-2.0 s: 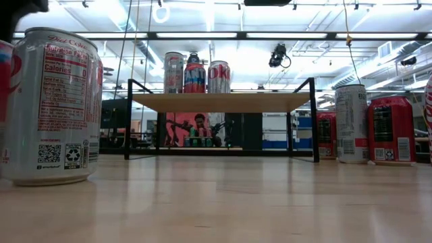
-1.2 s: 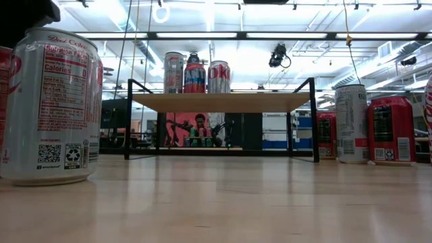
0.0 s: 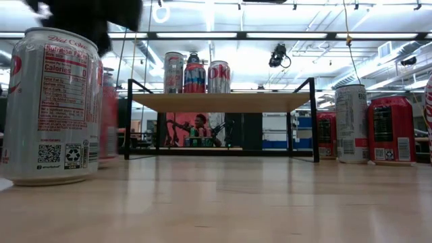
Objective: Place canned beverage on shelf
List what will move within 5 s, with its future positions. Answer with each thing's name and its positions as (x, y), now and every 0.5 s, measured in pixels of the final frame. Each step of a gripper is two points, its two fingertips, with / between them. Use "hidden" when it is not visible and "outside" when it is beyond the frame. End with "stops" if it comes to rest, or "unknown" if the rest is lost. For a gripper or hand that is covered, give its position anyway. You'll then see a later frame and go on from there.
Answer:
red Fanta can: (94, 118) (122, 120) (143, 122) (150, 123) (155, 121) (156, 122) (169, 122) (195, 121) (204, 124) stops
robot's left gripper: (97, 91)/(90, 87) (134, 97)/(141, 92) (140, 95)/(141, 90) (150, 99)/(152, 95) (160, 93)/(162, 87) (167, 89)/(167, 80) (156, 61)/(145, 47) (155, 44)/(134, 23) (158, 44)/(139, 25) (143, 40)/(121, 27) (142, 11)/outside
robot's right gripper: outside (206, 33)/(212, 42) (175, 86)/(187, 95) (160, 101)/(183, 105) (146, 111)/(171, 117) (145, 114)/(168, 120) (155, 117)/(170, 122) (203, 115)/(190, 119) (216, 107)/(207, 114) (226, 46)/(227, 62) (200, 42)/(213, 55)

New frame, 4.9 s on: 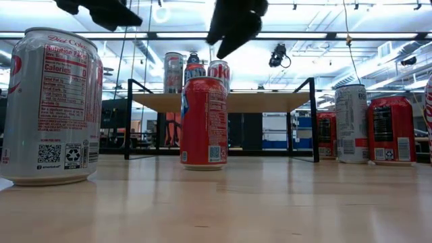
red Fanta can: (204, 124) (204, 124) (204, 124) (204, 124) (207, 124) (210, 123) (212, 122) stops
robot's left gripper: (141, 21)/(119, 5) outside outside outside outside outside outside stops
robot's right gripper: (207, 43)/(218, 58) (174, 25)/(200, 46) (173, 24)/(200, 43) (170, 32)/(194, 47) (177, 78)/(204, 89) (192, 102)/(212, 113) (212, 105)/(203, 110) (203, 80)/(205, 89) (193, 79)/(223, 87) (201, 110)/(223, 116) (220, 111)/(213, 117)

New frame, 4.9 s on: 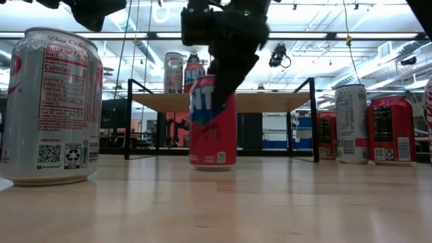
red Fanta can: (213, 123) (217, 123) (217, 124) (217, 124) (217, 124) (217, 124) (217, 124) (218, 123) (214, 123) (209, 123) (205, 116)
robot's right gripper: (216, 110)/(212, 116) (213, 91)/(212, 101) (185, 72)/(205, 85) (191, 74)/(200, 86) (193, 65)/(191, 81) (166, 24)/(177, 45) (189, 79)/(209, 88) (208, 107)/(217, 110) (208, 106)/(199, 105) (181, 77)/(197, 89) (195, 104)/(217, 112)

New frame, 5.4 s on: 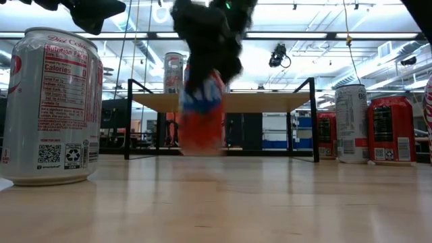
red Fanta can: (202, 111) (180, 59) (178, 39) (189, 53) (194, 60) (193, 64) (193, 68) (192, 70) stops
robot's left gripper: (123, 5)/outside (110, 25)/(84, 2) (119, 31)/(102, 13) (133, 44)/(127, 32) (134, 46)/(130, 33) (134, 46)/(129, 33) (134, 46)/(129, 33) (134, 46)/(129, 32) (134, 46)/(129, 33) (134, 46)/(129, 33) (127, 50)/(114, 33)
robot's right gripper: (188, 92)/(201, 100) (175, 38)/(182, 50) (175, 20)/(179, 31) (191, 41)/(193, 49) (189, 53)/(191, 60) (190, 54)/(191, 62) (191, 54)/(192, 62) (191, 57)/(194, 64) (197, 64)/(200, 66) (203, 68)/(205, 65) (202, 59)/(205, 61)

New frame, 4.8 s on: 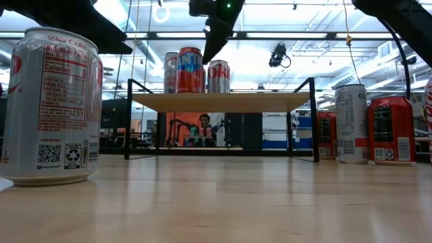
silver Diet Coke can: (53, 108) (53, 108) (53, 108) (53, 108) (53, 108) (53, 108) (53, 108) (53, 108) (60, 108) (79, 108) (98, 107)
robot's left gripper: (132, 50)/(126, 38) (116, 39)/(93, 14) outside outside outside (54, 18)/outside (80, 31)/outside (81, 48)/(20, 26) (38, 84)/outside (22, 69)/outside (59, 49)/outside
robot's right gripper: (203, 63)/(205, 61) (192, 46)/(194, 54) (170, 38)/(175, 54) (203, 28)/(205, 37) (195, 75)/(208, 70) (192, 61)/(204, 58) (198, 67)/(207, 63) (216, 75)/(221, 71) (206, 66)/(212, 66) (206, 65)/(211, 65) (179, 21)/(185, 43)

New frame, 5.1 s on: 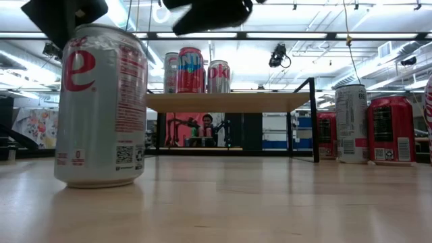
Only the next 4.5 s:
silver Diet Coke can: (102, 107) (103, 107) (105, 108) (109, 108) (110, 108) (112, 109) (115, 112) stops
robot's left gripper: (65, 47)/outside (93, 87)/(61, 85) (96, 105)/(64, 110) (72, 106)/(18, 103) (91, 106)/(54, 106) (77, 104)/(25, 99) (62, 109)/(1, 105) (59, 101)/(1, 94) (75, 87)/(32, 91) (66, 97)/(30, 95)
robot's right gripper: (167, 5)/(176, 32) (123, 15)/(142, 37) (136, 44)/(151, 55) (176, 97)/(184, 89) (144, 27)/(157, 51) (140, 79)/(156, 87) (173, 102)/(180, 97) (160, 65)/(168, 72) (145, 42)/(155, 59) outside/(135, 15)

